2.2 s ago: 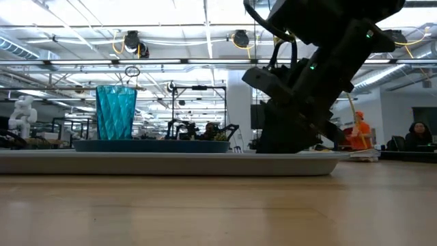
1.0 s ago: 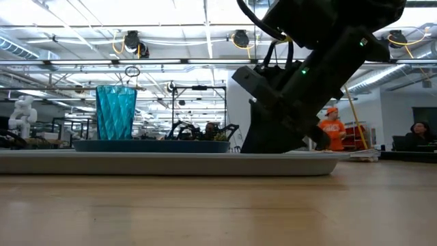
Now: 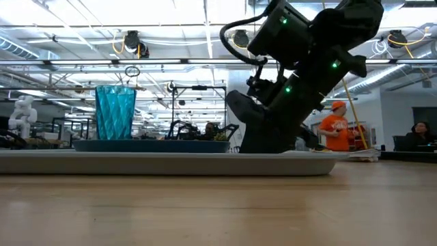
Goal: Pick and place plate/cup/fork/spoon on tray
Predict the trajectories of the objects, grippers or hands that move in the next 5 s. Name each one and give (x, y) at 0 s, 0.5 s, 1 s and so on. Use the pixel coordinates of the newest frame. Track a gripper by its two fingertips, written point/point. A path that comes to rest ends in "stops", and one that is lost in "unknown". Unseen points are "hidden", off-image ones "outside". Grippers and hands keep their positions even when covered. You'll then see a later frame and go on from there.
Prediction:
silver fork: (248, 155) (248, 155) (254, 141) (260, 133) (261, 129) (257, 125) (250, 154) stops
dark blue plate: (152, 148) (151, 148) (151, 148) (151, 148) (151, 148) (151, 148) (153, 148) (154, 148) (155, 148) (155, 148) (131, 147)
robot's right gripper: (243, 158)/(251, 160) (248, 159)/(249, 159) (247, 136)/(247, 136) (254, 130)/(254, 130) (263, 116)/(263, 116) (254, 119)/(254, 119) (250, 119)/(256, 124) (230, 117)/(239, 124) (252, 129)/(260, 134) (245, 154)/(253, 158) (252, 160)/(253, 161)

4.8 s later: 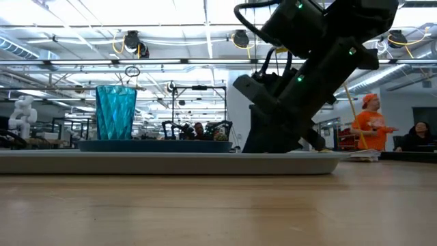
silver fork: (249, 155) (250, 151) (251, 120) (256, 136) (257, 137) (252, 149) (249, 155) stops
silver spoon: hidden (271, 154) (271, 154) (281, 154) stops
dark blue plate: (155, 148) (104, 146) (101, 146) (118, 146) (119, 146) (122, 146) (124, 146) (124, 146) (124, 146) (125, 146) (128, 146)
light grey tray: (164, 162) (164, 162) (164, 162) (177, 162) (178, 162) (181, 162) (182, 162) stops
robot's right gripper: (246, 158)/(253, 161) (252, 150)/(252, 150) (244, 116)/(244, 116) (252, 137)/(252, 138) (253, 134)/(253, 134) (254, 138)/(258, 142) (244, 112)/(258, 126) (233, 109)/(242, 115) (236, 154)/(236, 154) (248, 160)/(248, 160) (249, 160)/(249, 160)

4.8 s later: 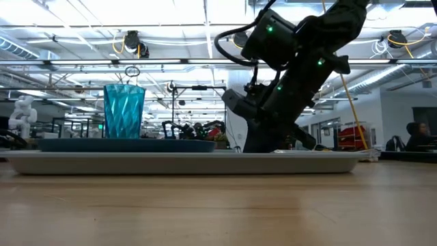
silver spoon: (284, 154) (283, 154) (283, 154) (283, 154) (283, 154) (283, 154) (283, 154) (280, 154) (276, 154) stops
robot's left gripper: outside outside outside outside outside outside outside outside (202, 23)/(210, 8) (178, 75)/(185, 69) (152, 114)/(158, 115)
robot's right gripper: (248, 160)/(248, 160) (249, 148)/(249, 148) (250, 149)/(250, 149) (255, 151)/(255, 151) (267, 126)/(267, 126) (286, 134)/(286, 134) (290, 149)/(290, 149) (276, 154)/(276, 154) (269, 133)/(269, 133) (286, 153)/(286, 153) (288, 154)/(288, 154)

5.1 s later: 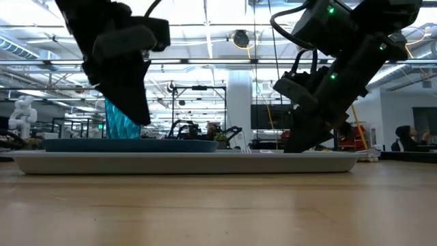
dark blue plate: (130, 146) (130, 146) (130, 146) (139, 147) (159, 148) (177, 148) (183, 148) (187, 148) stops
light grey tray: (186, 162) (186, 162) (186, 162) (186, 162) (186, 162) (195, 162) (198, 162) stops
robot's left gripper: (145, 124)/(151, 125) (134, 136)/(140, 138) (141, 152)/(143, 156) (154, 160)/(154, 160) (171, 162)/(171, 162) (183, 167)/(183, 167) (198, 158)/(198, 158) (204, 118)/(204, 118) outside outside outside
robot's right gripper: (288, 153)/(288, 153) (281, 102)/(281, 102) (308, 61)/(308, 61) (328, 57)/(328, 57) (331, 68)/(331, 68) (331, 67)/(331, 67) (330, 64)/(330, 64) (329, 63)/(329, 63) (324, 39)/(324, 39) outside outside

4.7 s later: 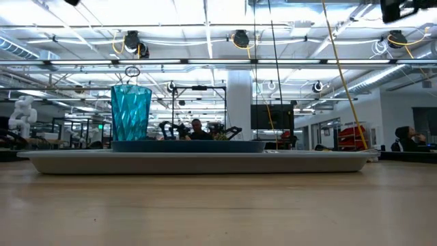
robot's left gripper: outside outside (150, 2)/(149, 1) (173, 28)/(173, 27) (120, 40)/(119, 40) (84, 32)/(83, 31) (76, 28)/(75, 28) (89, 23)/(88, 23) (90, 31)/(90, 31) (91, 31)/(90, 31) (90, 41)/(89, 40)
robot's right gripper: outside (409, 20)/(409, 20) (420, 39)/(420, 39) outside (426, 35)/(426, 35) (418, 35)/(418, 35) (409, 40)/(409, 40) (368, 44)/(368, 44) (359, 47)/(359, 47) (344, 58)/(344, 58) (331, 60)/(331, 60)

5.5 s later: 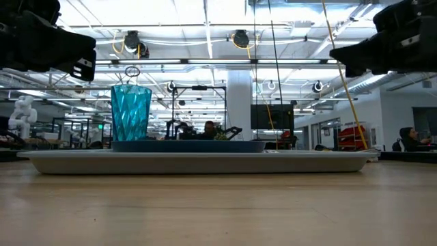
robot's left gripper: (90, 40)/(89, 40) (90, 40)/(89, 40) (90, 40)/(89, 40) (87, 43)/(86, 43) (97, 46)/(96, 46) (95, 55)/(94, 55) (85, 47)/(85, 47) (90, 50)/(90, 49) stops
robot's right gripper: (334, 56)/(334, 56) (337, 61)/(337, 61) (340, 66)/(340, 66) stops

